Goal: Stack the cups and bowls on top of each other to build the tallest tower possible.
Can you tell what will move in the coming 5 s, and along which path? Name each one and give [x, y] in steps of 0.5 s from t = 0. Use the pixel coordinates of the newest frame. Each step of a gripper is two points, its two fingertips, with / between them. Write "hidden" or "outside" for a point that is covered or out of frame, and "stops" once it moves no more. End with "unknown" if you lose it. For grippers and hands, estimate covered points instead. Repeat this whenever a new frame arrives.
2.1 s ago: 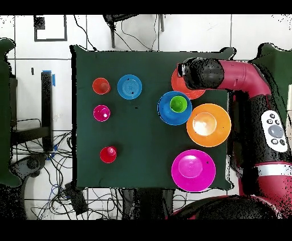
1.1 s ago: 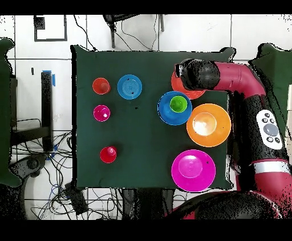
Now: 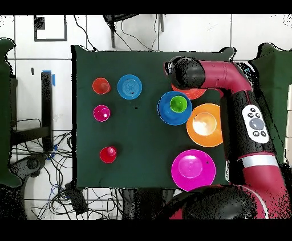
gripper: [172, 63]/[181, 61] [172, 64]/[181, 62] [172, 65]/[181, 63] [170, 67]/[179, 65] [168, 68]/[177, 66] [167, 68]/[176, 66] [167, 68]/[176, 66] [166, 70]/[175, 68] [167, 71]/[176, 69] [171, 72]/[179, 70] [171, 73]/[179, 71]

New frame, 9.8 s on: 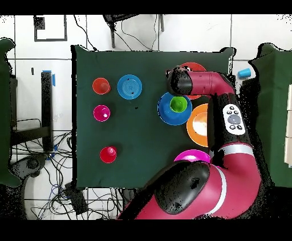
red bowl: [191, 81] [192, 81] [192, 81] [192, 81] [194, 77] [194, 76] [191, 76] [192, 75] [194, 76] [199, 80] [205, 89]
gripper: [174, 71]/[183, 69] [174, 72]/[183, 70] [172, 77]/[180, 76] [172, 78]/[180, 76] [177, 75]/[179, 75] [178, 75]/[179, 75] [175, 77]/[175, 77] [176, 77]/[176, 77] [177, 75]/[177, 75] [183, 77]/[183, 77] [189, 87]/[189, 87]

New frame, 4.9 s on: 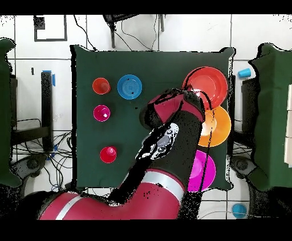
red bowl: [205, 89] [206, 94] [205, 92] [203, 92] [202, 92] [202, 92] [201, 92] [197, 91] [192, 94] [188, 93] [186, 93]
gripper: [188, 85]/[188, 85] [189, 91]/[189, 91] [188, 89]/[188, 89] [186, 89]/[186, 89] [185, 89]/[185, 89] [184, 89]/[184, 89] [184, 89]/[184, 89] [181, 88]/[181, 88] [176, 91]/[176, 91] [173, 91]/[173, 91] [169, 91]/[169, 91]

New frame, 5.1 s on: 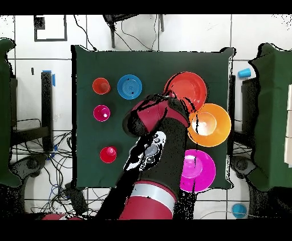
red bowl: [186, 93] [187, 97] [188, 101] [189, 103] [188, 103] [187, 102] [185, 102] [183, 103] [181, 103] stops
gripper: [169, 91]/[169, 91] [171, 95]/[171, 95] [173, 101]/[173, 101] [173, 101]/[173, 101] [172, 101]/[172, 101] [171, 99]/[171, 99] [169, 100]/[169, 100] [168, 101]/[168, 101] [164, 101]/[164, 101] [163, 104]/[163, 104] [165, 105]/[165, 105]

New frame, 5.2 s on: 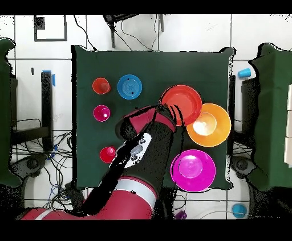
gripper: [165, 106]/[165, 106] [166, 107]/[166, 107] [165, 106]/[165, 106] [165, 106]/[165, 106] [165, 106]/[165, 106] [161, 107]/[169, 106] [161, 107]/[169, 106] [161, 107]/[170, 106] [161, 107]/[169, 106] [160, 107]/[169, 106] [158, 107]/[166, 106]

